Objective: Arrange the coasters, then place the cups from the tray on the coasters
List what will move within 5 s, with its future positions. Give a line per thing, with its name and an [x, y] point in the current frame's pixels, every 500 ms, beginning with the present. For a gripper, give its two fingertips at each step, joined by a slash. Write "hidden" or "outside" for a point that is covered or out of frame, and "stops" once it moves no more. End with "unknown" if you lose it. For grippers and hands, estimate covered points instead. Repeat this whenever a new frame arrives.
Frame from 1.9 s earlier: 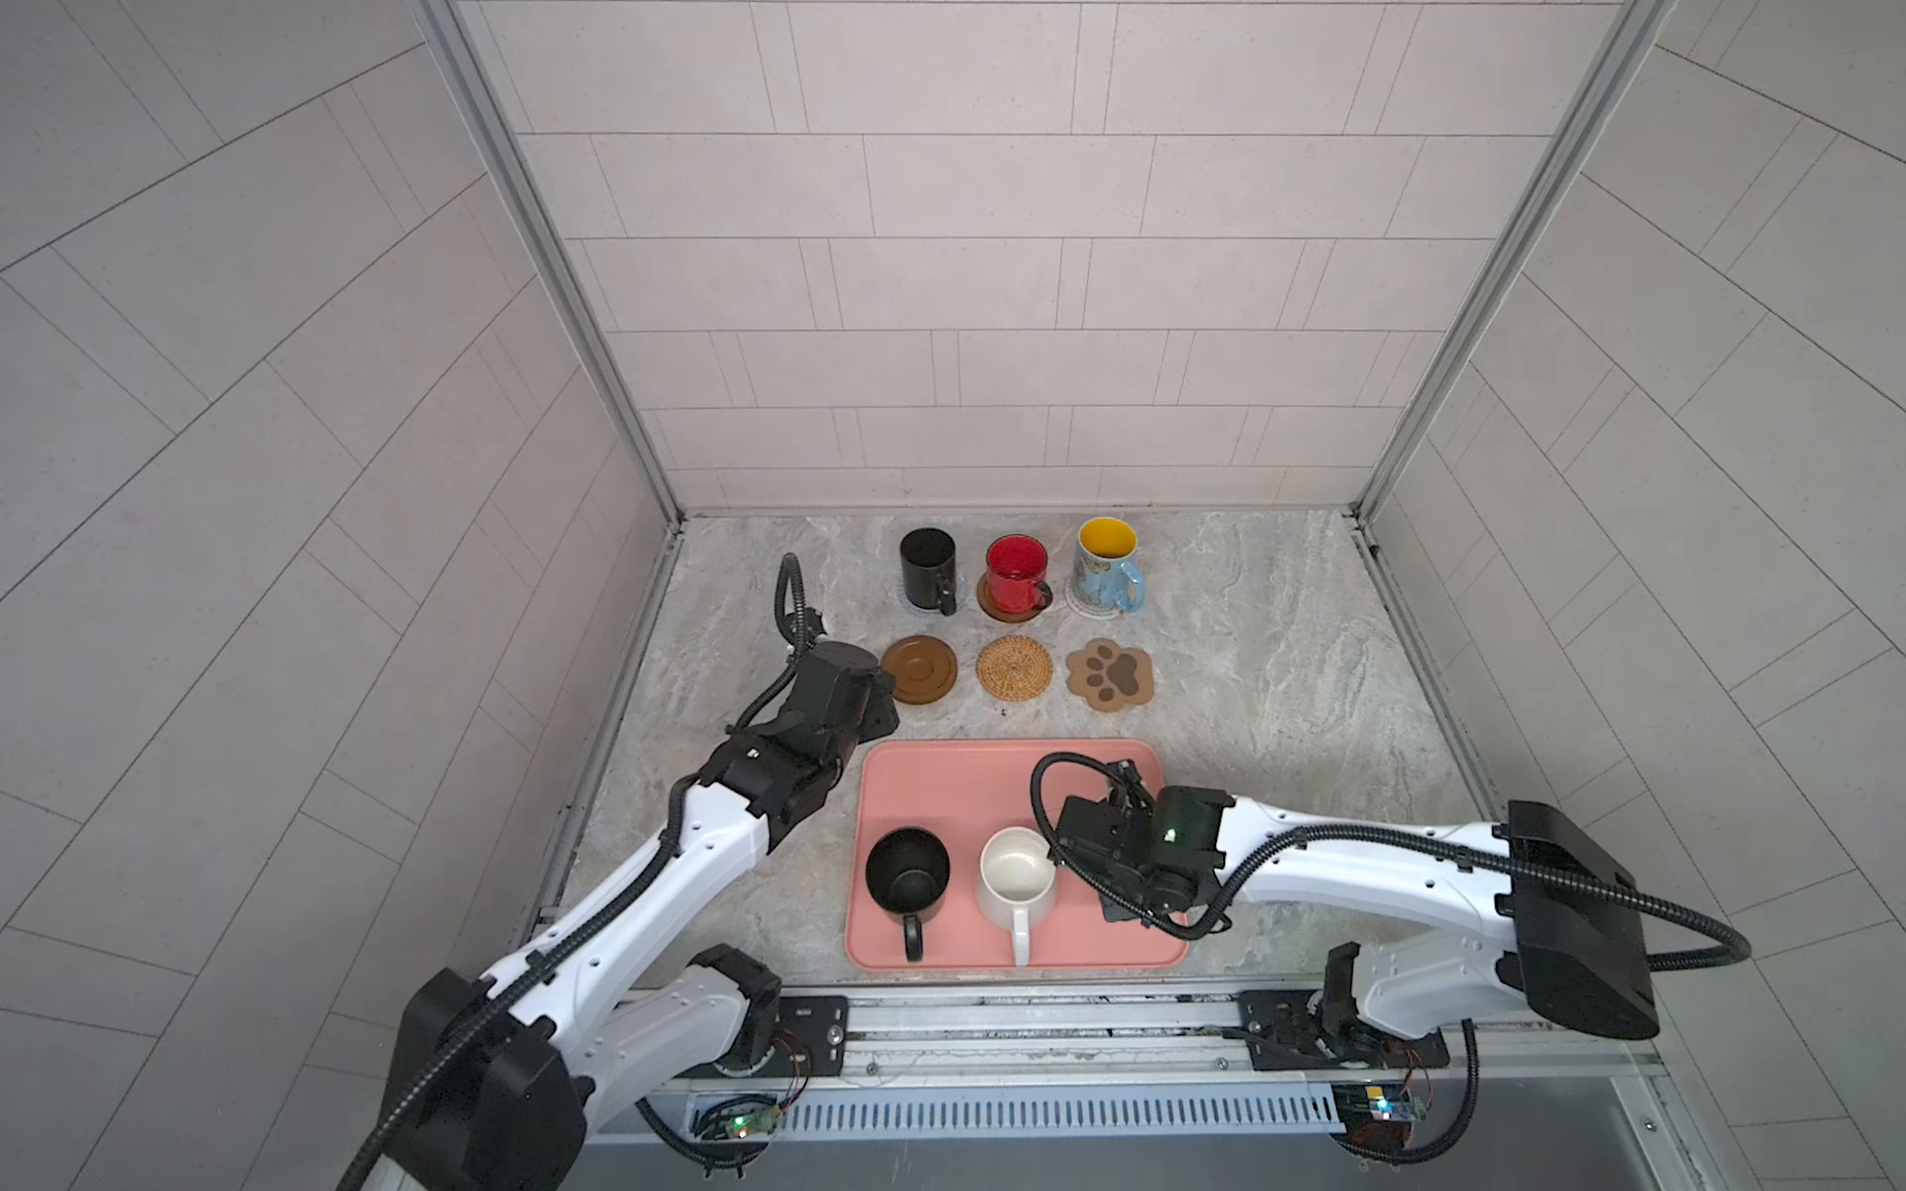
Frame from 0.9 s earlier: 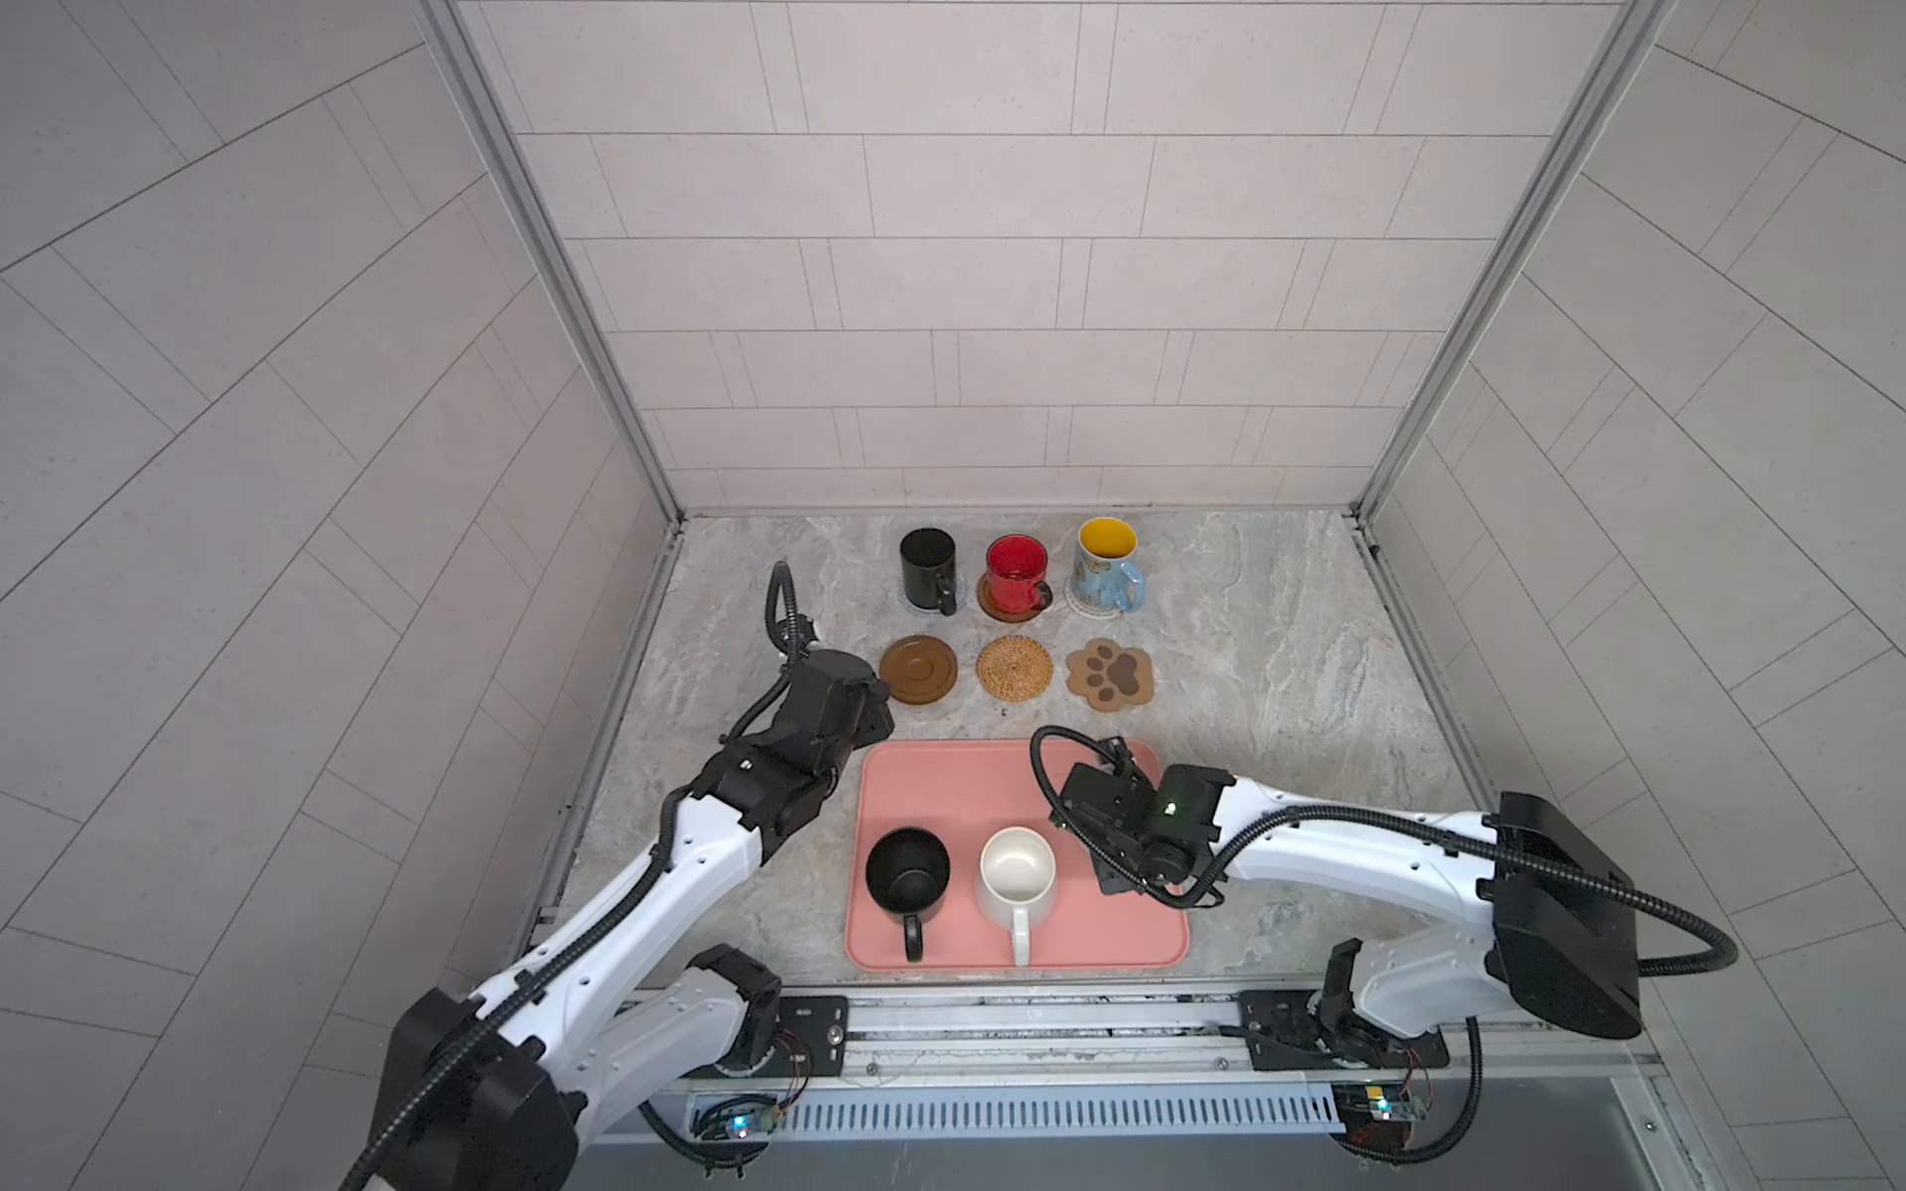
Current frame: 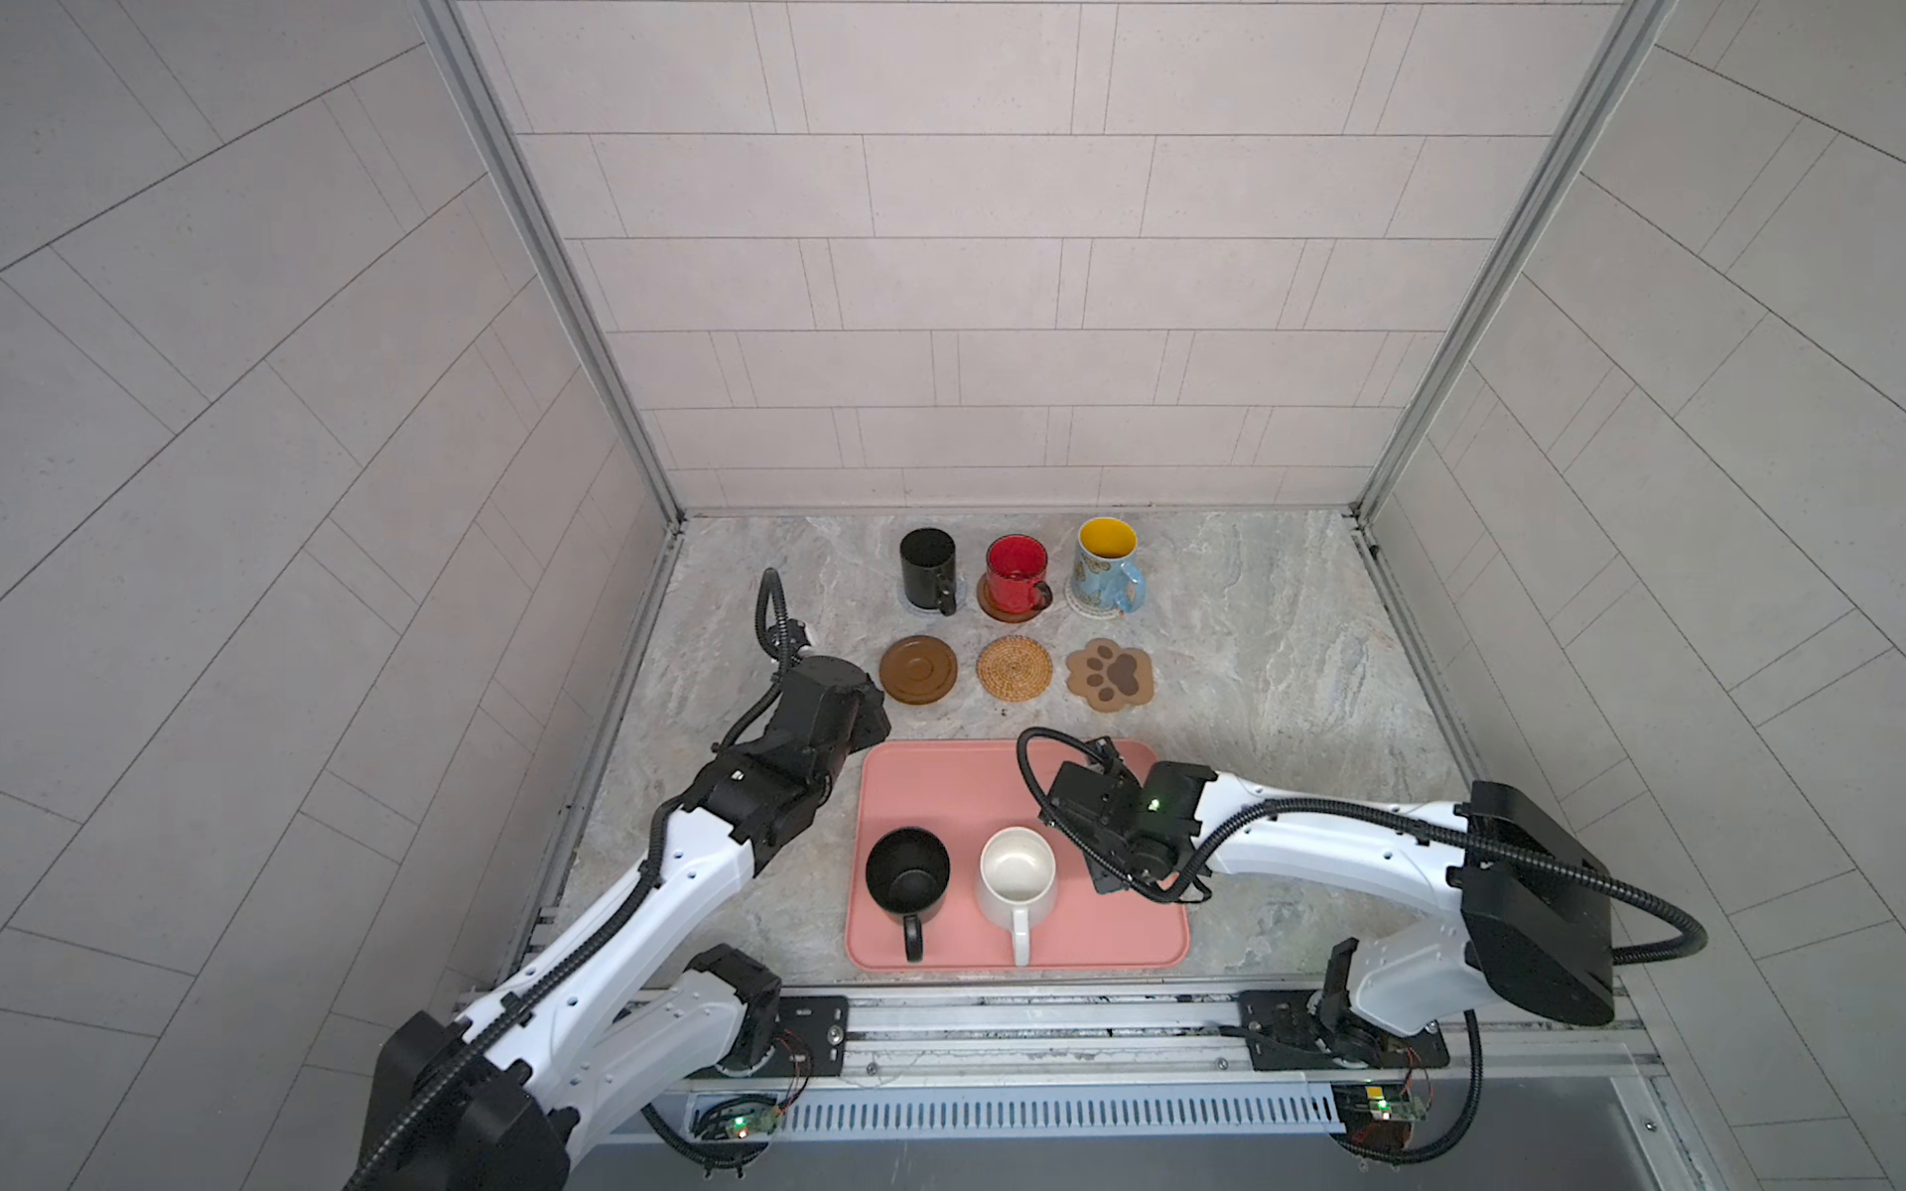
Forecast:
white mug with red interior: hidden hidden hidden [1120, 718] [1116, 690] [1117, 655] stops
right gripper: [1093, 810]/[1090, 831] [1093, 807]/[1090, 828] [1097, 791]/[1094, 812] [1121, 727]/[1114, 745] [1134, 671]/[1125, 687] [1141, 640]/[1132, 655] [1136, 630]/[1127, 645] stops

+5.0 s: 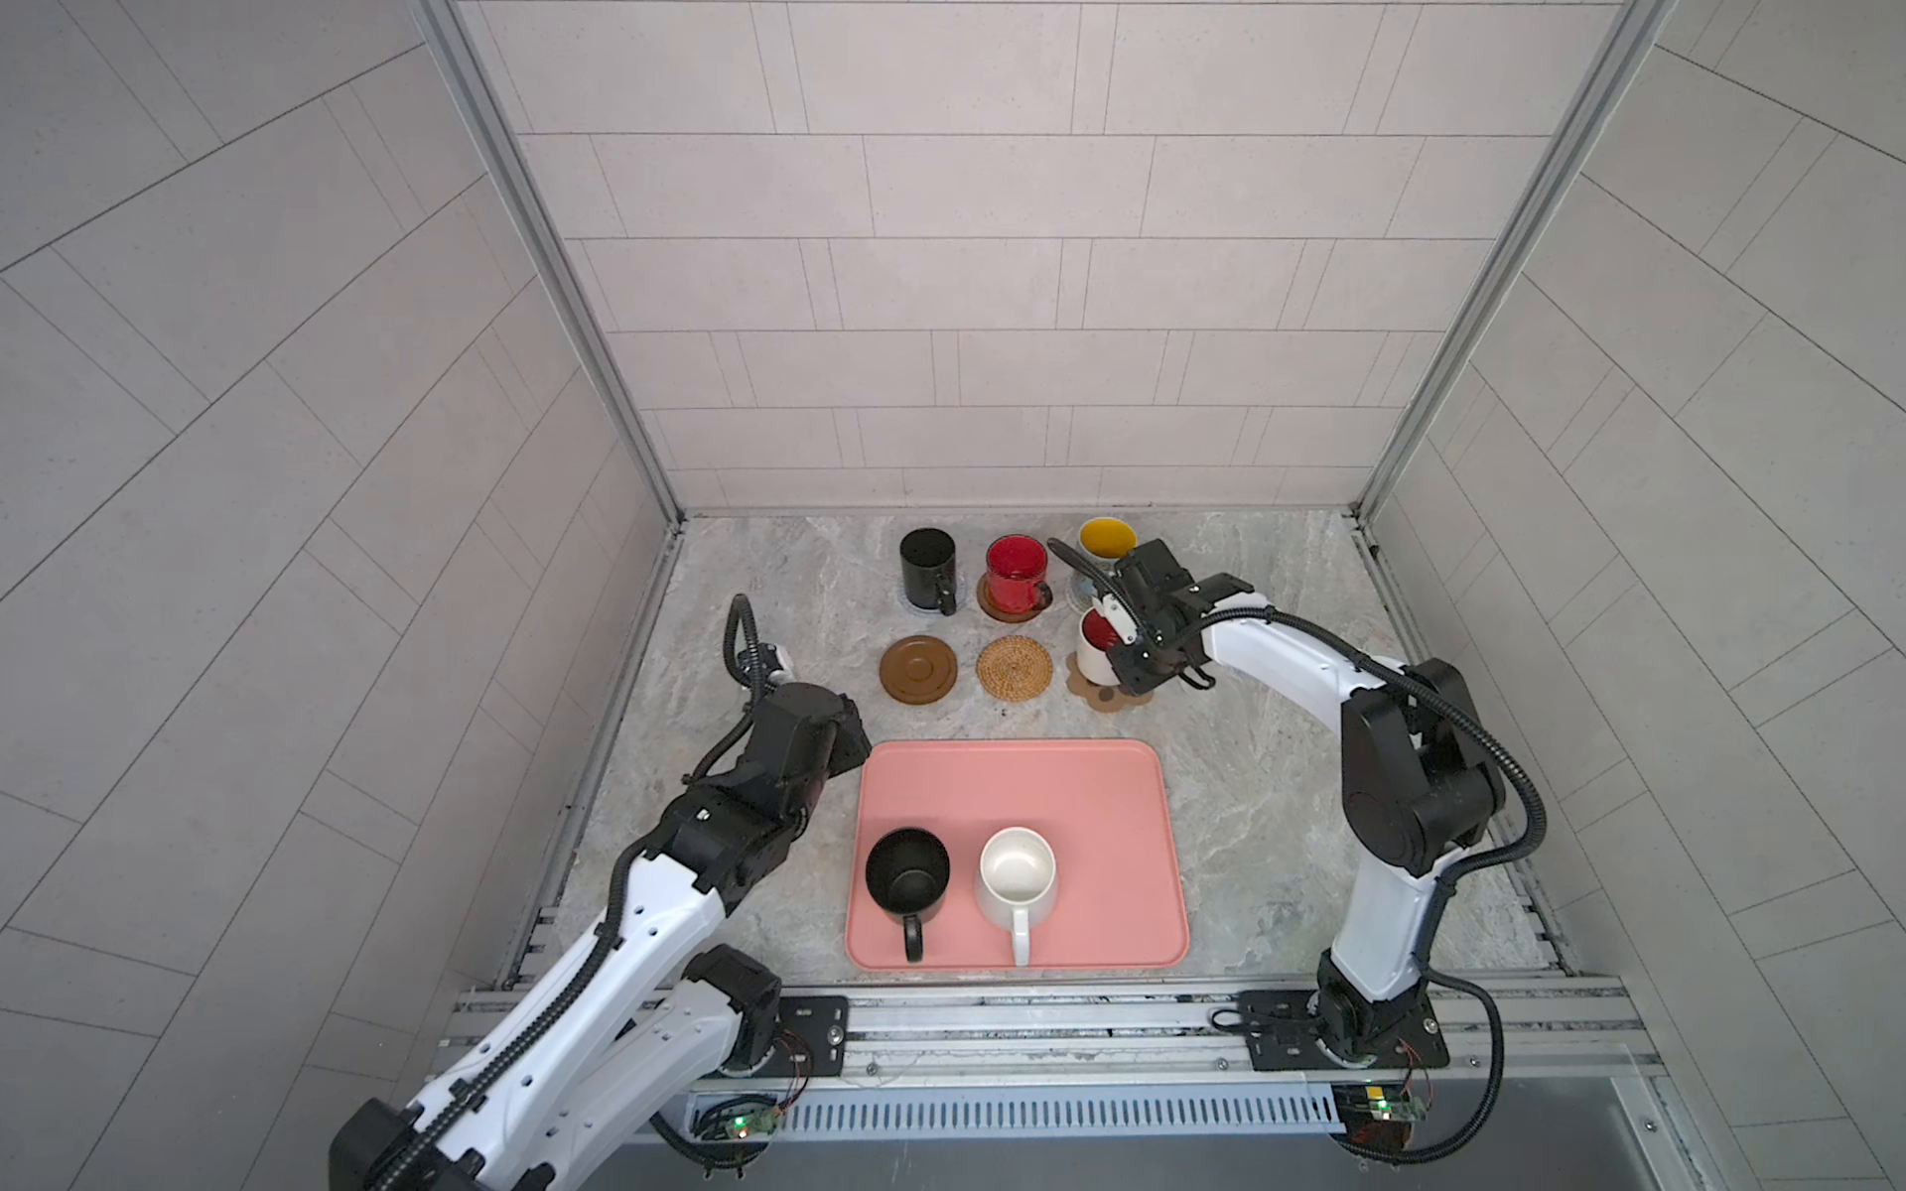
right gripper: [1126, 625]/[1117, 640] [1126, 628]/[1117, 643] [1126, 631]/[1117, 646] [1129, 634]/[1120, 649] [1130, 634]/[1120, 649] [1132, 634]/[1120, 650] [1136, 634]/[1124, 652] [1145, 632]/[1131, 652] [1155, 631]/[1140, 652] [1169, 630]/[1152, 650] [1183, 628]/[1165, 649]

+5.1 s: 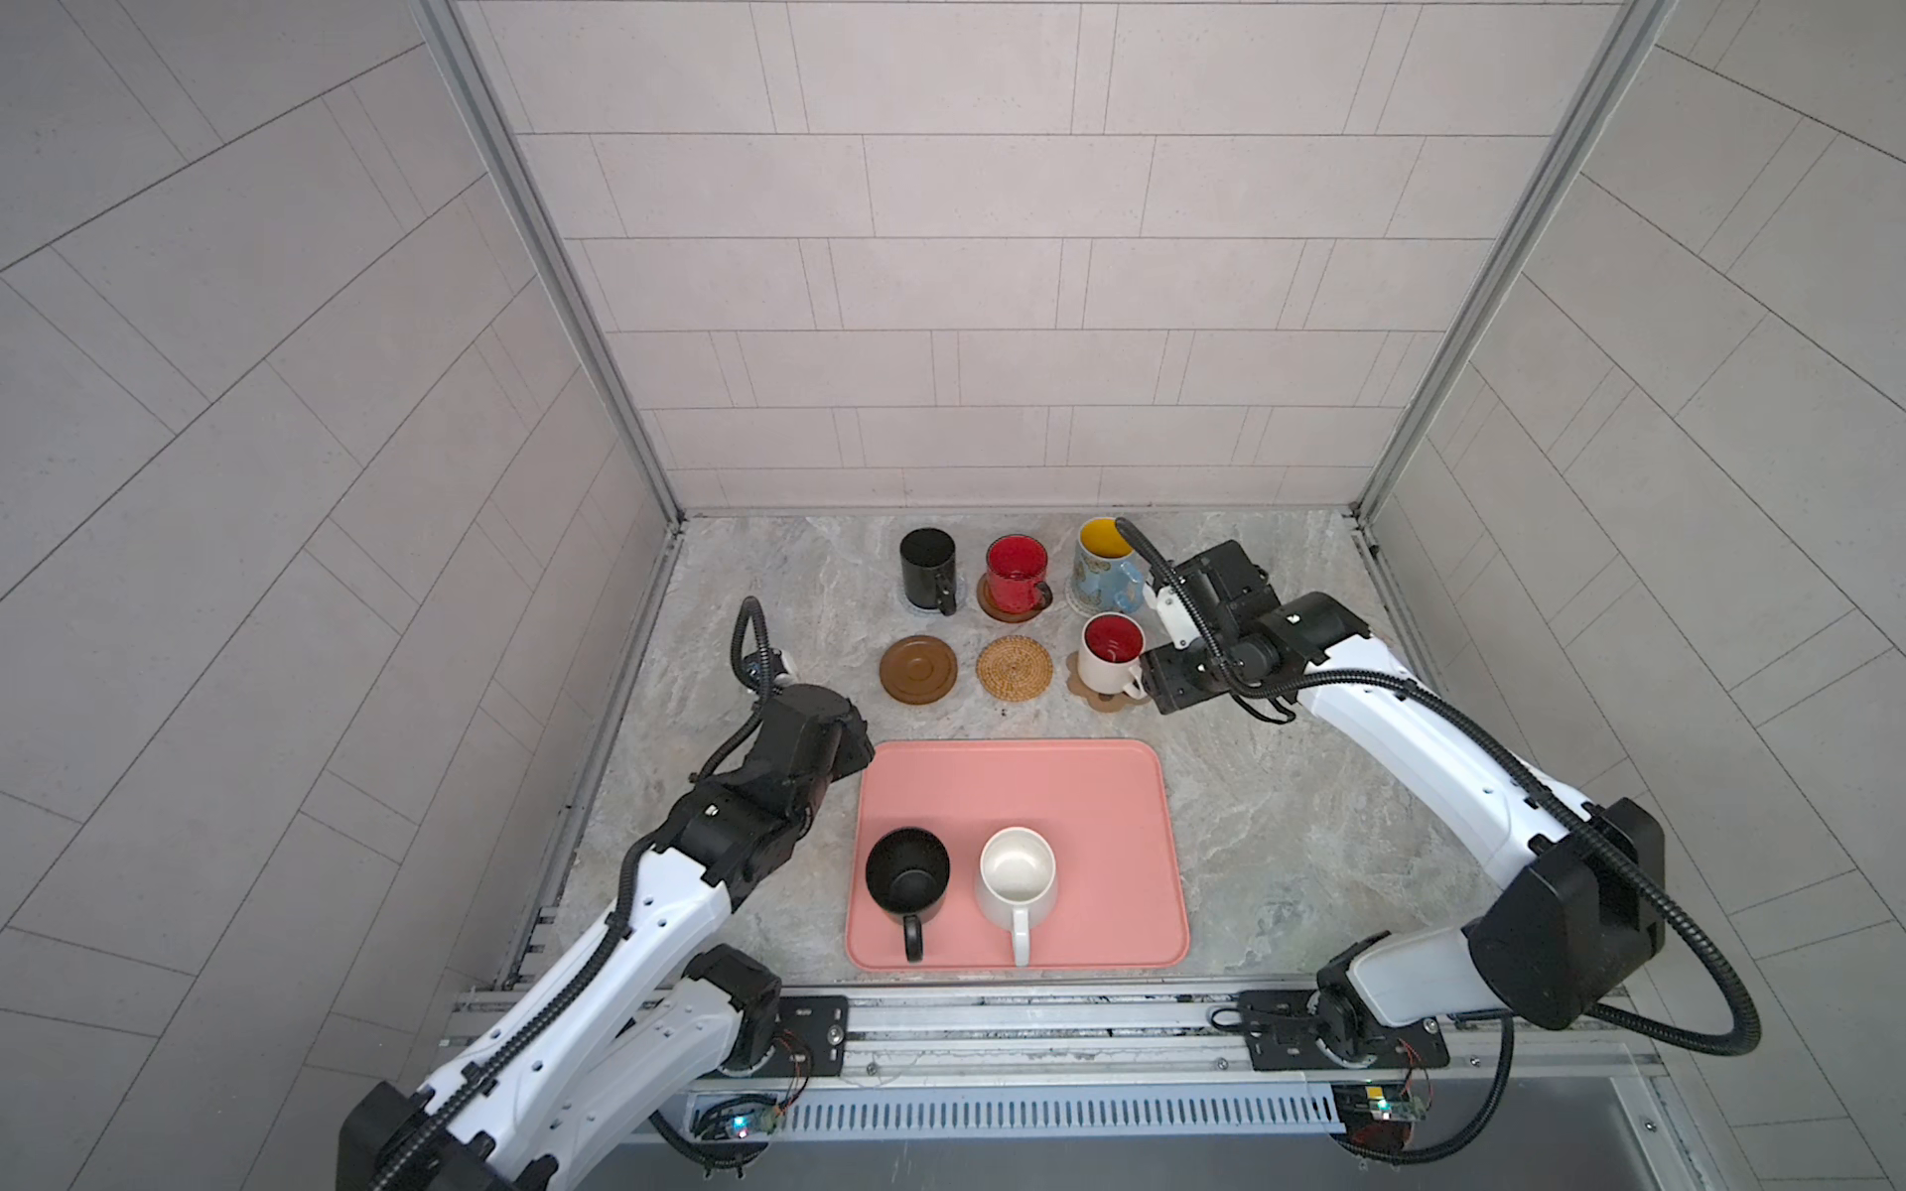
right gripper: [1185, 628]/[1167, 649] [1190, 631]/[1172, 652] [1182, 643]/[1164, 664] [1129, 725]/[1114, 750] [1069, 792]/[1057, 823] [1018, 843]/[1010, 878] [1012, 852]/[1004, 887] stops

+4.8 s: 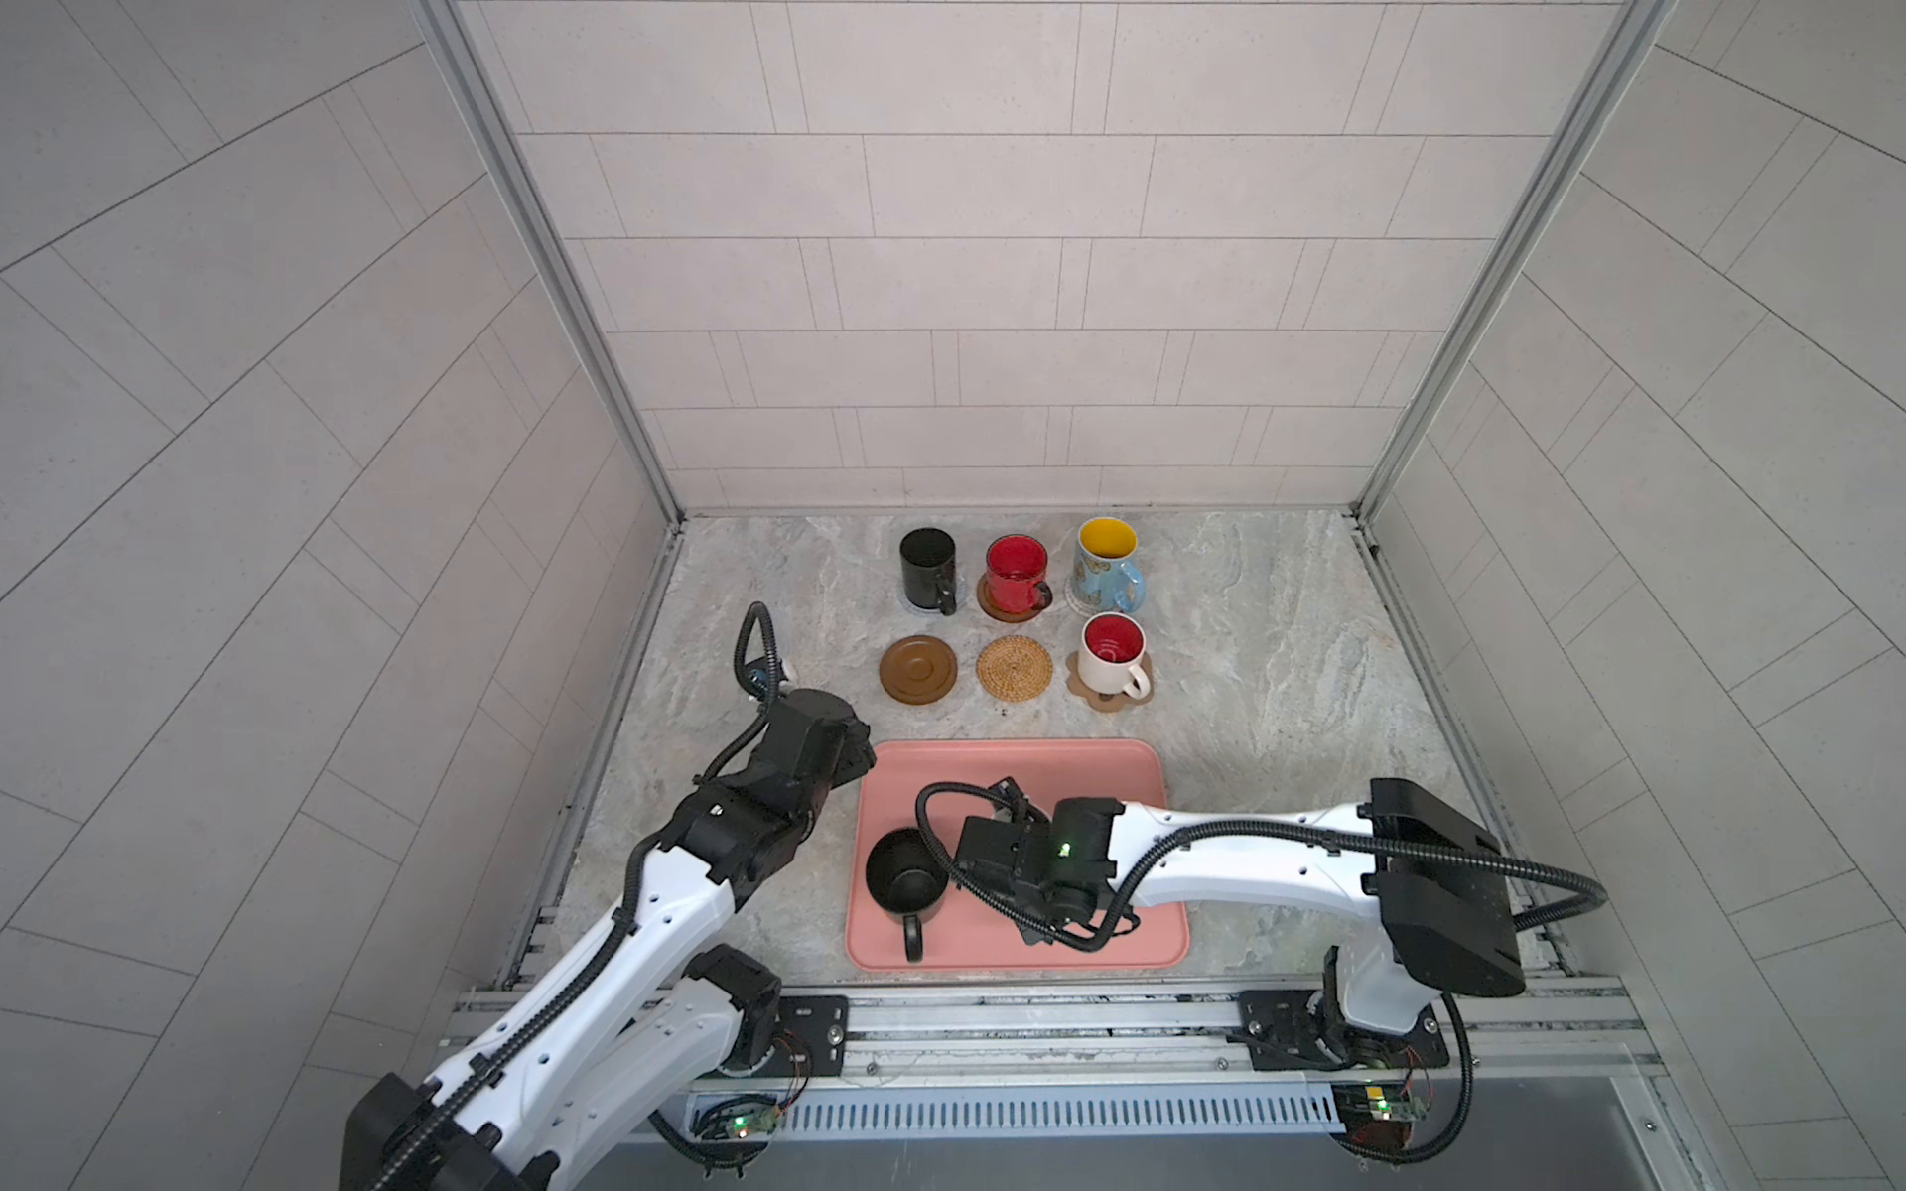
plain white mug: hidden hidden hidden hidden hidden [1004, 735] [1008, 682] [1011, 664] stops
right gripper: [1012, 858]/[1004, 878] [1011, 856]/[1002, 875] [1010, 852]/[1001, 870] [1010, 835]/[1001, 853] [1011, 792]/[1002, 810] [1017, 718]/[1008, 735] [1019, 665]/[1007, 680] [1017, 646]/[1006, 661] [1016, 636]/[1004, 650] stops

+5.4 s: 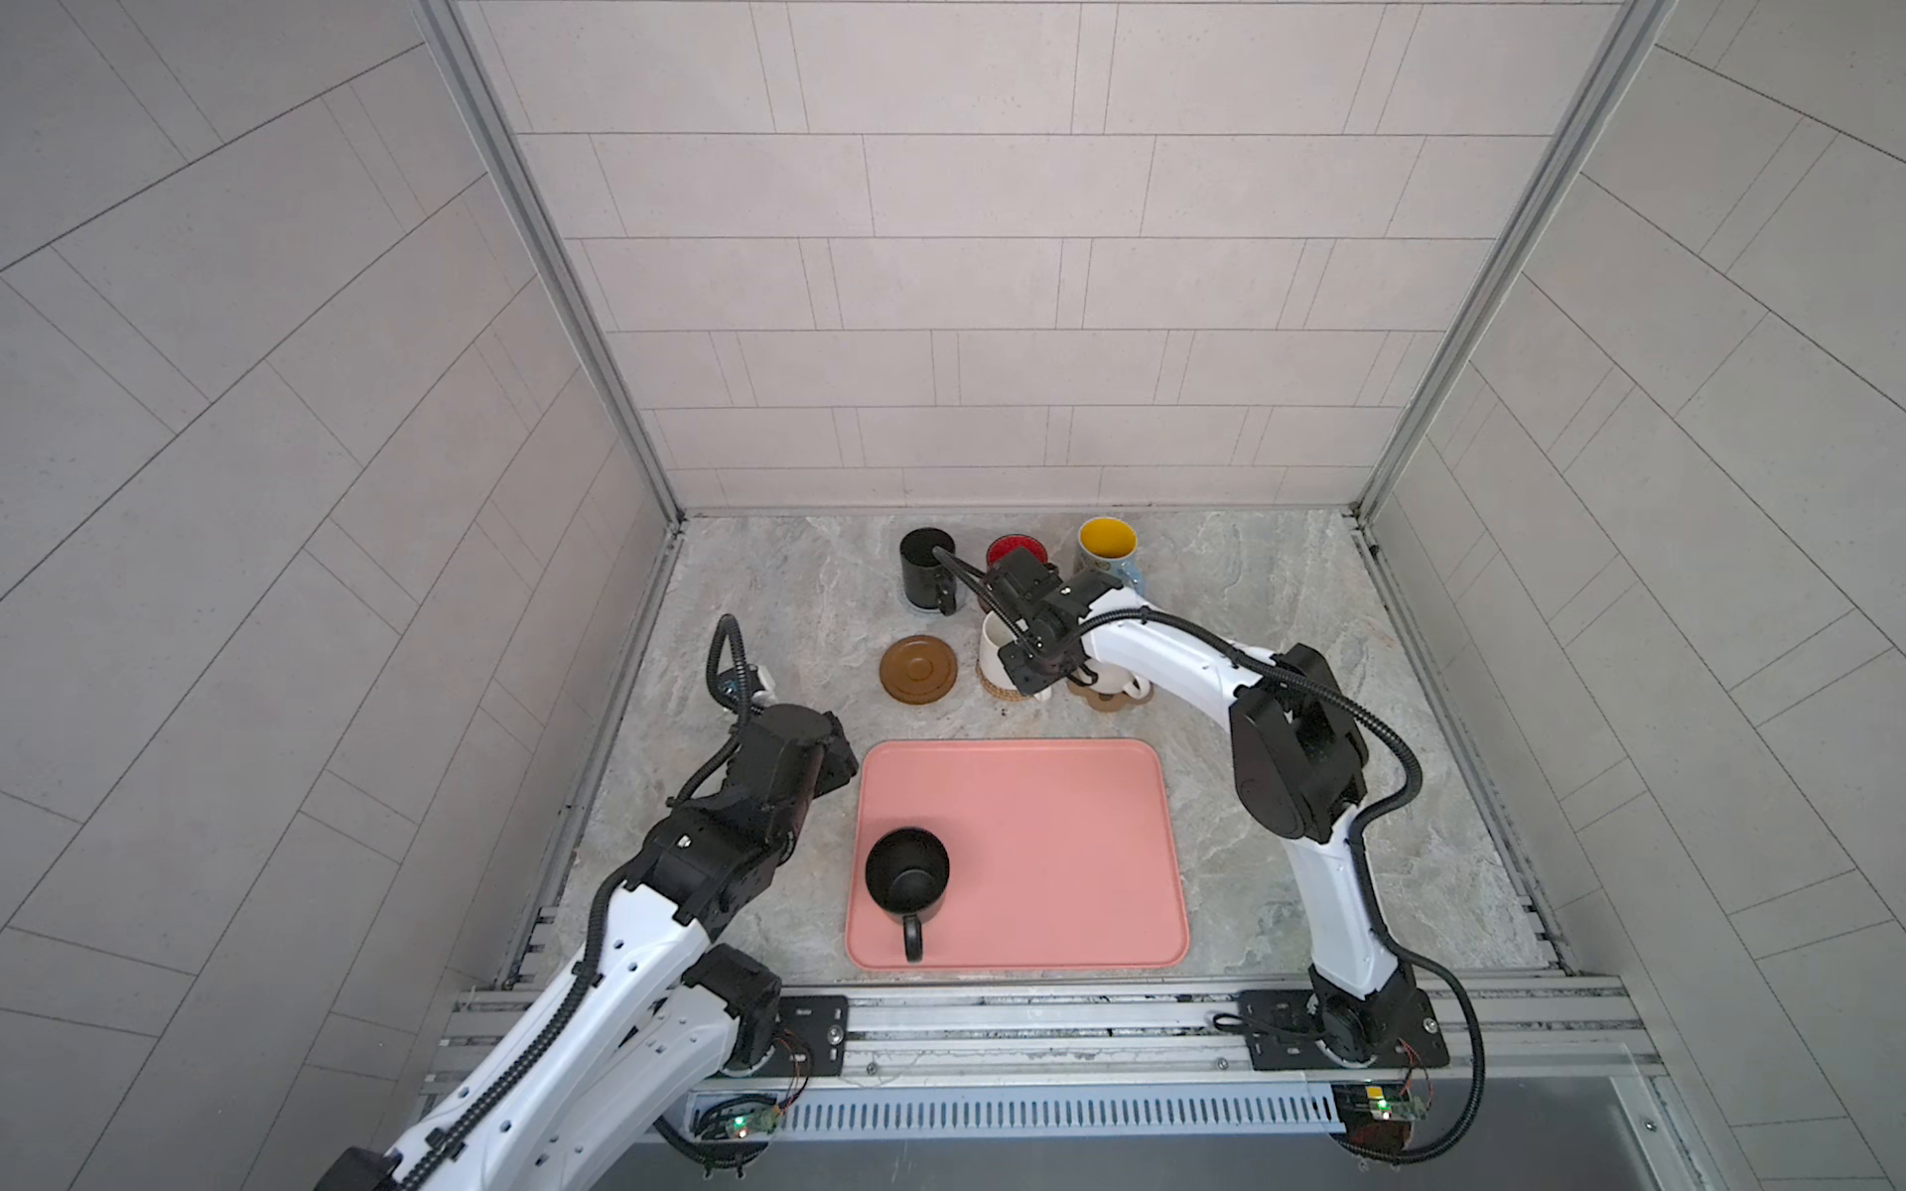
left gripper: [756, 697]/[786, 715] [753, 700]/[783, 718] [751, 700]/[781, 718] [750, 699]/[780, 717] [752, 691]/[783, 709] [765, 697]/[798, 714] [798, 757]/[831, 771] [851, 812]/[885, 821] [892, 846]/[927, 852] [900, 843]/[930, 849] [901, 828]/[922, 837]
right gripper: [1012, 631]/[1001, 646] [1014, 631]/[1001, 647] [1017, 631]/[1001, 648] [1026, 622]/[1007, 641] [1056, 601]/[1035, 622] [1100, 606]/[1079, 627] [1125, 627]/[1104, 648] [1139, 625]/[1119, 646] [1157, 626]/[1136, 647] [1166, 631]/[1145, 651] [1174, 628]/[1154, 649]

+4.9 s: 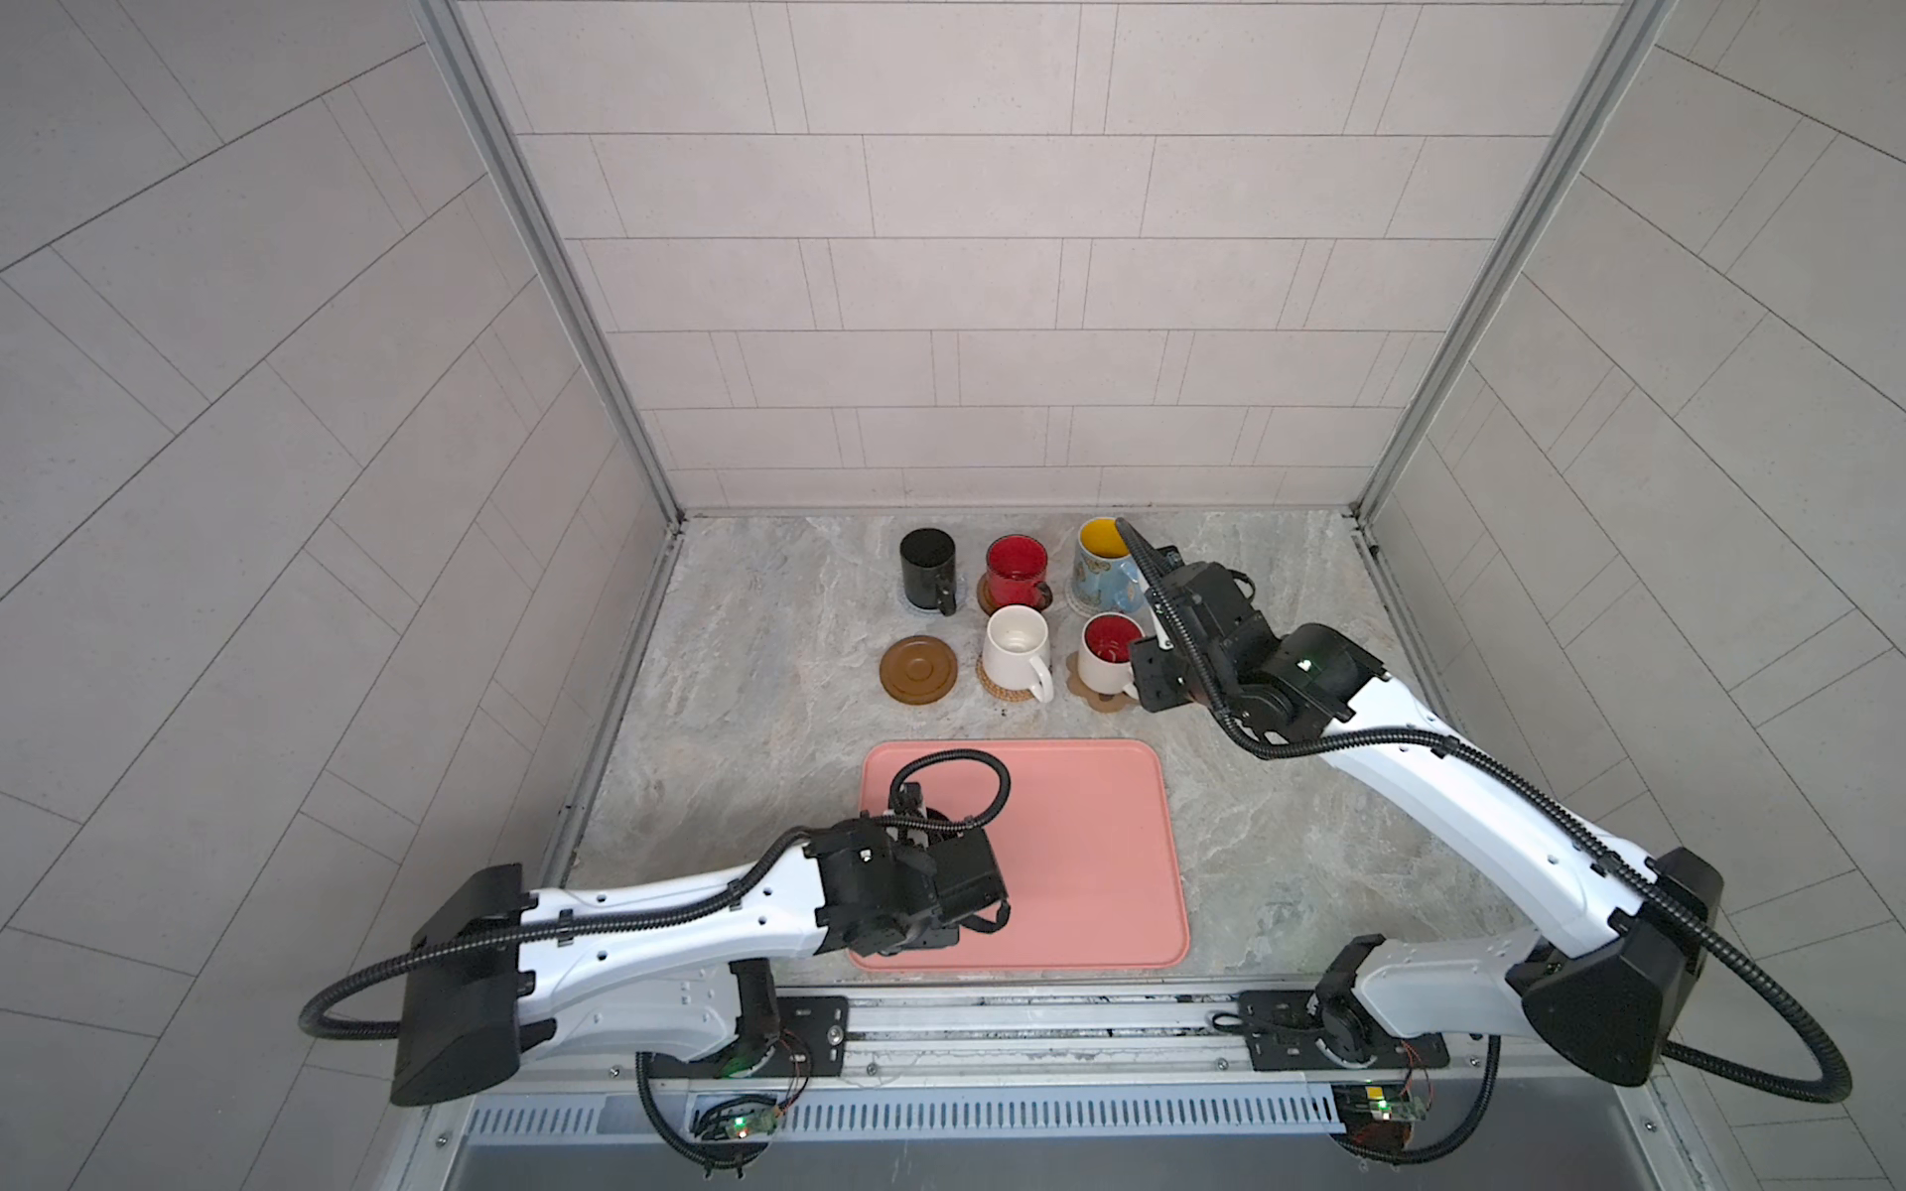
black mug: [914, 858] [919, 845] [922, 837] [923, 819] [914, 792] [896, 747] [896, 694] [909, 661] [912, 652] stops
left gripper: [902, 831]/[923, 840] [901, 819]/[922, 828] [904, 813]/[925, 821] [900, 799]/[921, 806] [884, 780]/[905, 784] [867, 738]/[888, 741] [878, 680]/[898, 683] [901, 643]/[919, 646] [905, 634]/[922, 639] stops
right gripper: [1173, 628]/[1153, 649] [1177, 628]/[1156, 649] [1179, 628]/[1158, 649] [1178, 632]/[1157, 653] [1180, 636]/[1159, 657] [1188, 642]/[1167, 663] [1202, 654]/[1181, 675] [1213, 661]/[1192, 682] [1223, 661]/[1202, 682] stops

